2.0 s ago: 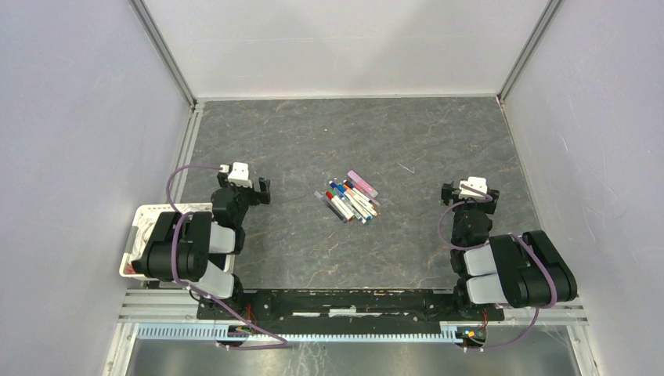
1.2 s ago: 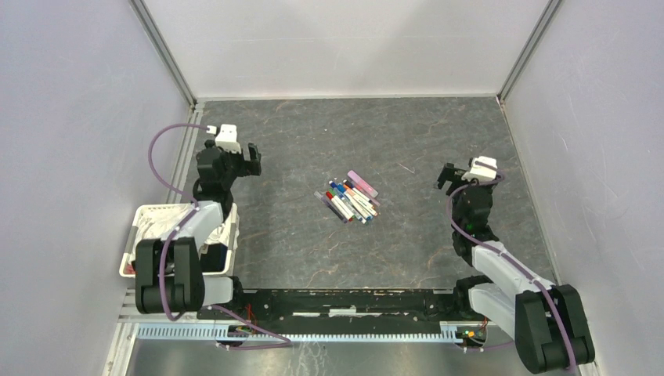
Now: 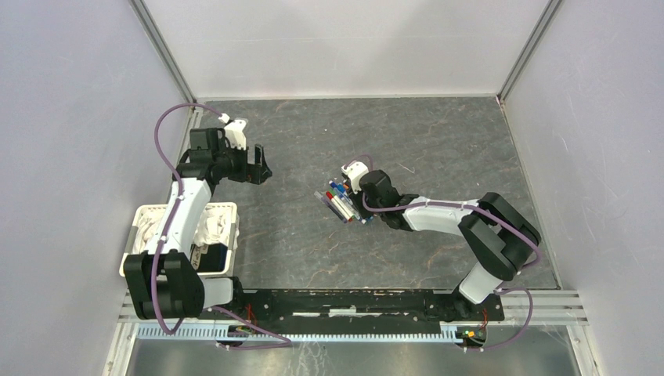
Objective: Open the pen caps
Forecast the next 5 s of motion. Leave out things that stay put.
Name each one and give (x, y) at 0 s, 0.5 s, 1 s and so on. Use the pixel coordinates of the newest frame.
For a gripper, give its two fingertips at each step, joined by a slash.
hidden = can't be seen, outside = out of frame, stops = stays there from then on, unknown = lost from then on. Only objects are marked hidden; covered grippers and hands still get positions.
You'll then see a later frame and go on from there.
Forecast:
white marker with light blue end: (355, 203) (355, 203) (350, 206) (330, 219) (325, 231) (328, 231) (332, 227) (352, 231) (405, 201) (419, 205) (416, 207)
light blue cap: (341, 188) (338, 188) (330, 191) (309, 210) (304, 226) (306, 225) (311, 222) (288, 195) hidden hidden (298, 222)
robot's left gripper: (247, 168)/(271, 173) (251, 169)/(274, 175) (264, 175)/(283, 186) (295, 200)/(300, 224) (310, 220)/(308, 239) (308, 230)/(308, 233) (309, 227)/(308, 231) (292, 199)/(292, 203) (291, 209)/(293, 212) (287, 204)/(291, 209) (287, 195)/(301, 214)
robot's right gripper: (355, 205)/(359, 202) (352, 205)/(355, 203) (349, 199)/(349, 198) (334, 219)/(334, 219) (328, 232)/(328, 232) (327, 237)/(327, 228) (317, 229)/(317, 228) (341, 227)/(341, 227) (404, 193)/(404, 193) (418, 195)/(418, 195) (411, 198)/(419, 197)

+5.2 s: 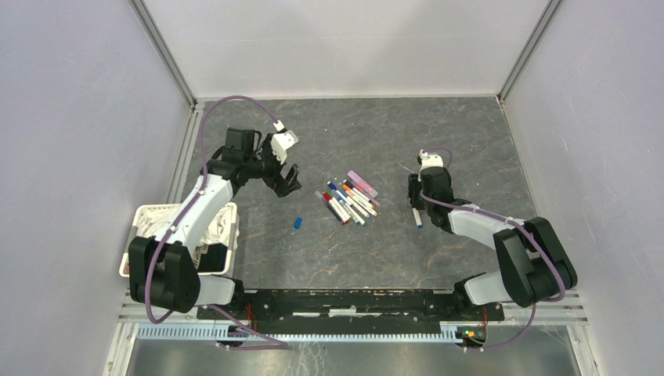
lilac highlighter: (362, 184) (362, 183) (362, 183) (362, 181) (355, 174) (338, 185) (321, 214) (317, 222) (317, 224) (318, 222) (336, 218)
lilac highlighter cap: (353, 176) (353, 175) (354, 175) (354, 173) (345, 165) (327, 176) (309, 208) (306, 216) (305, 220) hidden (313, 216)
robot's left gripper: (286, 165)/(301, 186) (279, 176)/(296, 195) (271, 171)/(290, 189) (275, 176)/(293, 194) (285, 181)/(299, 199) (294, 182)/(298, 210) (304, 194)/(301, 220) (305, 215)/(303, 226) (305, 221)/(304, 228) (306, 219)/(305, 225) (293, 201)/(292, 208)
robot's right gripper: (409, 195)/(421, 195) (380, 170)/(393, 166) (361, 186)/(368, 183) (361, 183)/(369, 179) (364, 179)/(368, 177) (338, 189)/(339, 187) (321, 224)/(322, 223) (315, 223)/(316, 222) (313, 225)/(314, 223) (310, 225)/(311, 223) (330, 225)/(331, 223)

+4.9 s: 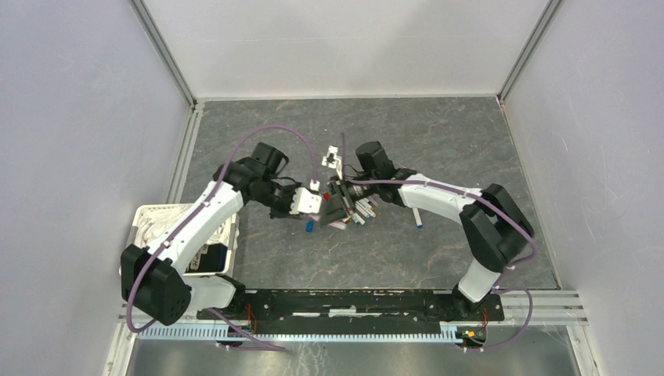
lilac highlighter: (328, 221) (388, 194) (417, 197) (442, 207) stops
lilac highlighter cap: (313, 216) hidden hidden hidden (278, 225) stops
thin pink pen: (365, 193) (365, 193) (365, 193) (365, 193) (365, 193) (365, 193) (366, 192) (367, 190) (352, 198) (333, 210) (324, 222)
translucent pink cap: hidden (355, 184) (355, 184) (355, 184) (355, 184) (355, 184) (357, 182) (359, 180) (342, 188) (322, 201) (310, 215)
robot's left gripper: (303, 210)/(302, 217) (278, 197)/(278, 203) (283, 217)/(284, 222) (280, 208)/(287, 228) (276, 172)/(289, 195) (260, 153)/(281, 173) (257, 153)/(279, 174) (268, 163)/(287, 183) (285, 178)/(294, 204) (302, 190)/(303, 219) (308, 207)/(307, 220)
robot's right gripper: (320, 222)/(321, 220) (372, 202)/(375, 201) (436, 192)/(441, 192) (438, 204)/(447, 204) (426, 193)/(443, 193) (366, 189)/(374, 185) (365, 193)/(372, 190) (365, 189)/(367, 188) (359, 180)/(360, 179) (328, 211)/(329, 211) (317, 219)/(318, 219)

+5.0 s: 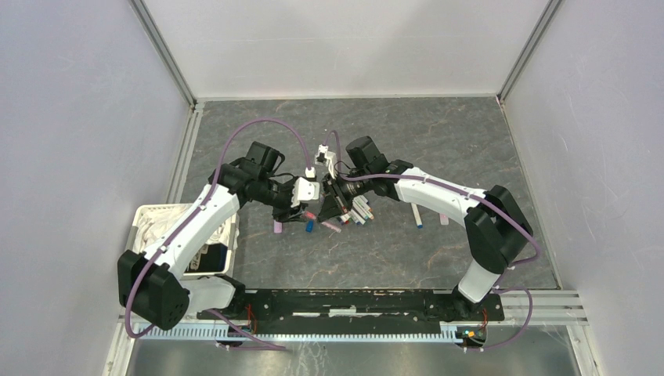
thin pink pen: (324, 222) (324, 223) (322, 219) (314, 215) (312, 218) (313, 220) (322, 223) (365, 224) (414, 195) (430, 208) (429, 209)
translucent pink cap: (310, 215) (310, 220) (308, 215) (300, 212) (299, 215) (299, 216) (299, 216) hidden (288, 214) hidden hidden
robot's left gripper: (308, 206)/(307, 220) (306, 221)/(306, 221) (302, 210)/(302, 210) (288, 205)/(288, 206) (292, 216)/(292, 217) (295, 217)/(295, 217) (297, 215)/(297, 216) (271, 193)/(271, 194) (289, 214)/(289, 215) (288, 213)/(288, 213) (287, 204)/(290, 221)
robot's right gripper: (318, 219)/(318, 219) (318, 221)/(318, 220) (321, 215)/(321, 214) (330, 236)/(336, 223) (313, 222)/(318, 207) (305, 226)/(307, 221) (312, 224)/(312, 224) (353, 225)/(353, 225) (423, 195)/(423, 195) (429, 205)/(432, 205) (426, 207)/(436, 208)

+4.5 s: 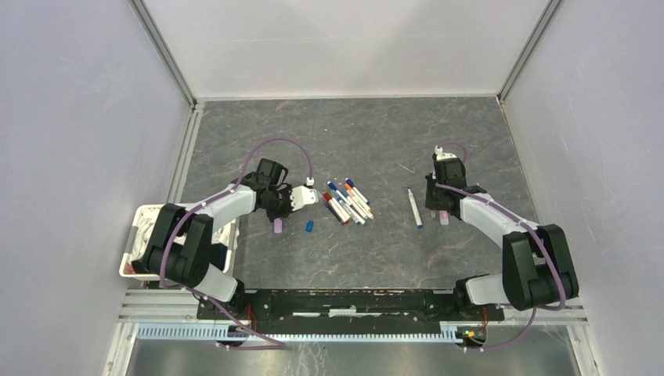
slim white marker with blue tip: (358, 191) (358, 191) (358, 191) (358, 191) (358, 191) (360, 191) (354, 194) (331, 209) (325, 225) stops
dark blue cap: (350, 182) (350, 182) (350, 182) (350, 182) (350, 182) (352, 181) (346, 185) (321, 200) (313, 218) (311, 220) (310, 223)
robot's left gripper: (287, 214)/(287, 214) (286, 208)/(290, 223) (285, 159)/(295, 187) (250, 134)/(272, 161) (258, 150)/(280, 174) (268, 155)/(287, 178) (288, 182)/(301, 206) (305, 191)/(309, 220) (310, 207)/(310, 224) (310, 219)/(309, 224) (309, 225)/(309, 227)
robot's right gripper: (429, 202)/(431, 202) (426, 207)/(436, 208) (404, 183)/(418, 182) (358, 184)/(364, 181) (357, 189)/(359, 188) (360, 191)/(364, 188) (362, 182)/(362, 182) (329, 215)/(329, 215) (324, 224)/(324, 224) (321, 224)/(321, 224) (315, 233)/(316, 230)

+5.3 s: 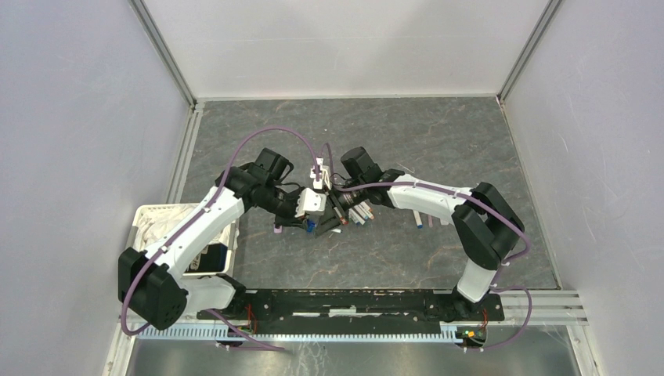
slim white marker with blue tip: (324, 227) (359, 222) (411, 206) (425, 203) (425, 209) stops
dark blue cap: (310, 223) (285, 195) hidden hidden (290, 218) (290, 218) (290, 218) (290, 218) (290, 218) (290, 218) hidden
white marker with orange cap: (358, 197) (358, 197) (358, 197) (358, 197) (358, 197) (358, 197) (358, 197) (360, 197) (360, 196) (351, 192) (330, 219)
robot's left gripper: (308, 224)/(308, 226) (280, 194)/(280, 196) (285, 212)/(286, 214) (285, 216)/(287, 221) (286, 213)/(290, 224) (285, 168)/(295, 194) (277, 162)/(291, 188) (277, 166)/(291, 191) (278, 167)/(292, 192) (287, 182)/(296, 208) (304, 196)/(305, 224)
robot's right gripper: (316, 233)/(316, 233) (346, 233)/(346, 233) (411, 192)/(411, 192) (424, 199)/(425, 199) (421, 203)/(427, 203) (403, 190)/(414, 188) (359, 194)/(363, 192) (359, 195)/(361, 194) (360, 196)/(363, 194) (355, 189)/(355, 189) (330, 221)/(330, 221)

